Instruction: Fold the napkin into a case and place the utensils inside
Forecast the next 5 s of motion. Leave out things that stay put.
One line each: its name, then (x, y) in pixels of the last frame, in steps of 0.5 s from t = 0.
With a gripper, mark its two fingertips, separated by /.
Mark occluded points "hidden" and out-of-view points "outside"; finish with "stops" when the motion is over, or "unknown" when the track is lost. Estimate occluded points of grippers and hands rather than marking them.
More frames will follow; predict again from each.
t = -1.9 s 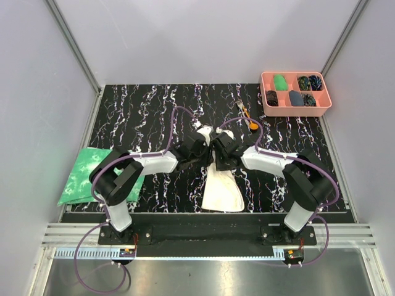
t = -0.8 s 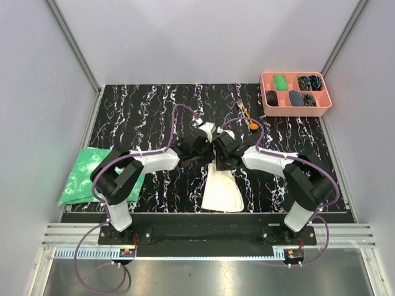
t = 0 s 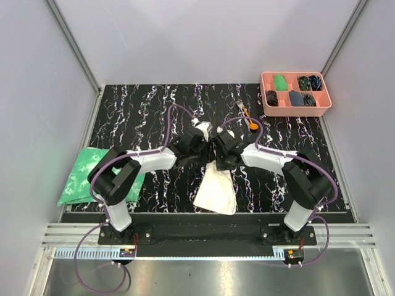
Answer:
white cloth napkin: (216, 188) (218, 183) (227, 176) (227, 177) (227, 177) (227, 177) (227, 178) (227, 178) (225, 180) (223, 182) (220, 182)
robot's left gripper: (210, 156)/(215, 157) (199, 167)/(203, 167) (212, 183)/(213, 183) (196, 157)/(199, 157) (204, 154)/(206, 154) (204, 157)/(206, 158) (202, 160)/(205, 160) (203, 157)/(203, 157) (206, 157)/(206, 157) (206, 158)/(206, 158) (204, 160)/(204, 160)
robot's right gripper: (219, 169)/(219, 169) (221, 164)/(221, 164) (214, 159)/(214, 159) (213, 161)/(213, 161) (213, 161)/(213, 161) (213, 161)/(213, 161) (212, 161)/(212, 161) (212, 162)/(212, 162) (211, 161)/(211, 161) (207, 163)/(207, 163) (205, 161)/(205, 161)

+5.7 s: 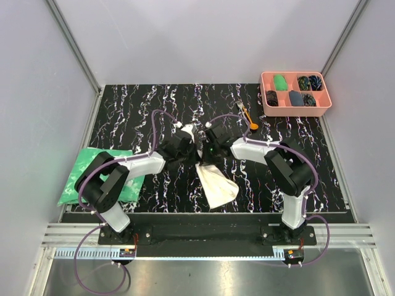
white cloth napkin: (216, 184) (216, 182) (215, 181) (215, 182) (209, 186) (205, 190) (207, 191) (206, 191) (204, 191) (201, 189) (200, 187)
robot's left gripper: (201, 159)/(201, 159) (201, 160)/(201, 160) (199, 164)/(199, 164) (197, 161)/(197, 161) (197, 162)/(197, 162) (197, 164)/(197, 164) (196, 164)/(198, 163) (195, 166)/(196, 166) (200, 165)/(200, 165) (196, 166)/(196, 166) (188, 167)/(197, 166)

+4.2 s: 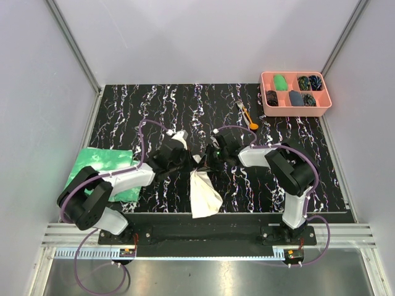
white cloth napkin: (204, 191) (200, 187) (199, 187) (198, 187) (197, 186) stops
robot's left gripper: (198, 165)/(198, 165) (194, 166)/(197, 166) (183, 165)/(191, 163) (185, 173)/(186, 173) (186, 172)/(186, 172) (181, 171)/(190, 169) (184, 174)/(191, 172) (187, 174)/(187, 174) stops
robot's right gripper: (195, 169)/(195, 169) (195, 166)/(195, 166) (194, 167)/(194, 167) (192, 167)/(192, 167) (187, 167)/(187, 167) (187, 166)/(187, 167) (188, 165)/(189, 166) (191, 159)/(197, 162) (193, 163)/(194, 164) (190, 164)/(190, 165) (189, 165)/(189, 165)

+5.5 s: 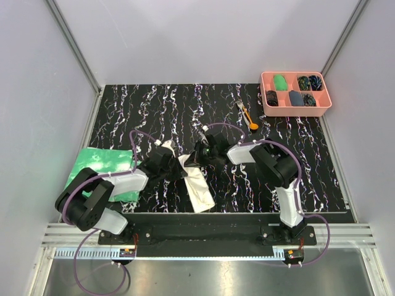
robot's left gripper: (186, 175)/(187, 174) (179, 160)/(184, 160) (180, 159)/(182, 159) (182, 159)/(182, 159) (186, 159)/(186, 159) (188, 158)/(188, 158) (188, 159)/(189, 158) (182, 167)/(186, 166) (190, 194)/(195, 193) (189, 199)/(191, 198) (192, 199)/(193, 199)
robot's right gripper: (184, 165)/(185, 165) (182, 165)/(183, 165) (183, 165)/(183, 165) (183, 165)/(183, 166) (183, 165)/(183, 165) (189, 168)/(190, 168) (195, 181)/(196, 181) (197, 180)/(203, 180) (199, 189)/(212, 187) (200, 198)/(209, 195) (204, 198)/(207, 197)

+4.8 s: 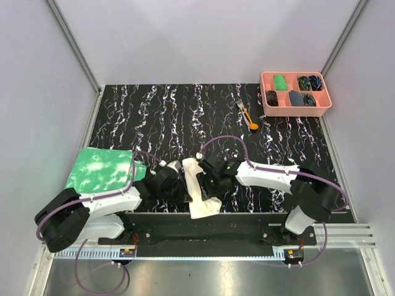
white cloth napkin: (199, 189) (199, 186) (201, 181) stops
robot's left gripper: (191, 200)/(192, 199) (196, 196)/(196, 196) (199, 192)/(199, 192) (191, 187)/(194, 187) (195, 164)/(196, 163) (194, 166)/(194, 166) (191, 164)/(191, 164) (191, 163)/(191, 163) (197, 159)/(198, 159) (197, 175)/(198, 175) (193, 165)/(196, 164)
robot's right gripper: (202, 200)/(210, 197) (201, 189)/(201, 189) (199, 191)/(199, 191) (199, 192)/(199, 192) (200, 191)/(201, 191) (198, 190)/(205, 190) (200, 179)/(209, 180) (199, 193)/(203, 193) (198, 194)/(201, 195) (200, 191)/(205, 192) (196, 172)/(204, 172)

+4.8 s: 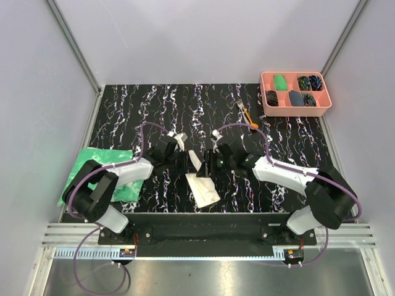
white cloth napkin: (201, 181) (200, 181) (200, 181) (199, 181) (198, 181) stops
robot's left gripper: (195, 171)/(197, 171) (182, 157)/(186, 156) (181, 157)/(184, 156) (185, 154)/(188, 154) (185, 154)/(185, 154) (188, 154)/(188, 154) (188, 157)/(190, 156) (178, 158)/(184, 157) (179, 181)/(184, 180) (184, 194)/(187, 193) (186, 196)/(188, 196)
robot's right gripper: (196, 175)/(204, 176) (195, 173)/(203, 172) (191, 166)/(194, 165) (190, 167)/(192, 167) (188, 166)/(190, 166) (187, 166)/(189, 166) (187, 166)/(189, 166) (187, 166)/(191, 166) (189, 175)/(204, 172) (190, 194)/(205, 188) (190, 196)/(208, 189)

